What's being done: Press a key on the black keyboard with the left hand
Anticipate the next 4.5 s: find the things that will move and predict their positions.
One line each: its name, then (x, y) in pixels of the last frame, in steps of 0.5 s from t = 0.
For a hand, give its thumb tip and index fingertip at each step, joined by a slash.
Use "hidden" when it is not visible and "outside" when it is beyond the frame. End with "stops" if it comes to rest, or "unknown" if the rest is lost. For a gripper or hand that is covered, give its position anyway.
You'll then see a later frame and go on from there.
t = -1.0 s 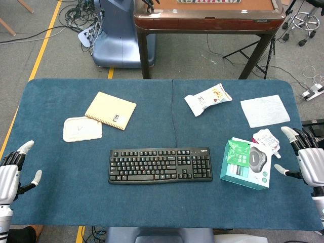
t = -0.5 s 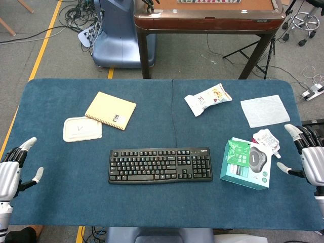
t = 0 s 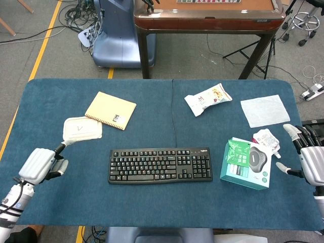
left robot hand: (66, 161)/(74, 141) (97, 165)/(111, 147) (113, 164)/(128, 149) (122, 165)/(136, 152) (123, 165)/(136, 152) (123, 167)/(136, 153) (122, 164)/(135, 150) (109, 151)/(118, 132) (73, 147)/(68, 118) (45, 162)/(35, 132)

